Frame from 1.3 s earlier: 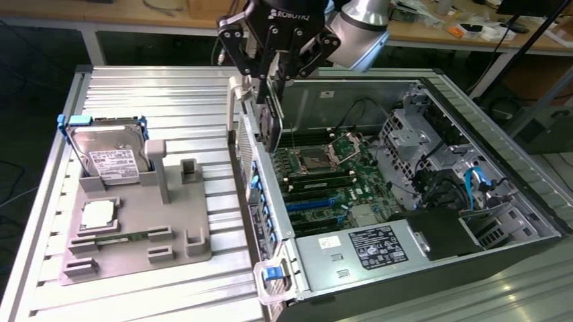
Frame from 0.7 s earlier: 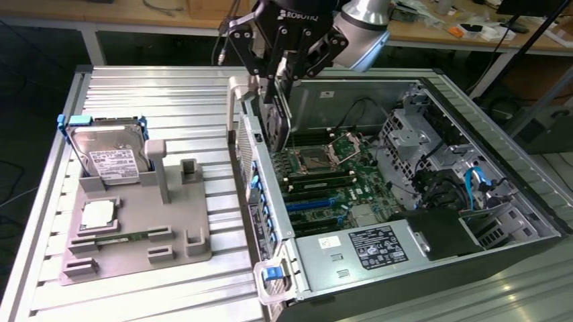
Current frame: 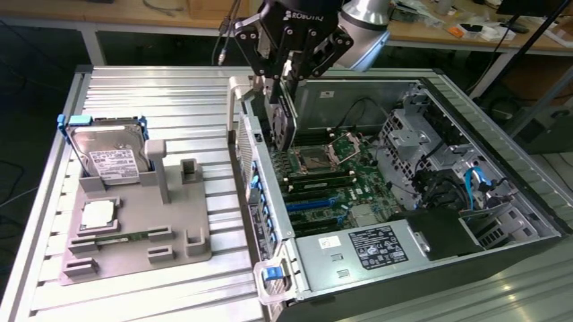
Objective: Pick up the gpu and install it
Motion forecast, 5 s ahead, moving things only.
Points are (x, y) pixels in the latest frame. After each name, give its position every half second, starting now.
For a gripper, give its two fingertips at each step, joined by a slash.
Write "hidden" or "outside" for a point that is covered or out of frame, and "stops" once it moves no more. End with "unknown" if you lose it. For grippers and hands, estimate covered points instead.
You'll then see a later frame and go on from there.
graphics card with black fan: (279, 109) (283, 110) (297, 109) (313, 108) (329, 106) (338, 106) (347, 106) (356, 106) (363, 106) stops
gripper: (287, 99)/(274, 99) (291, 99)/(278, 99) (305, 100)/(293, 100) (321, 100)/(309, 100) (339, 100)/(328, 100) (353, 100)/(343, 100) (368, 100)/(357, 100) (373, 100)/(362, 100) stops

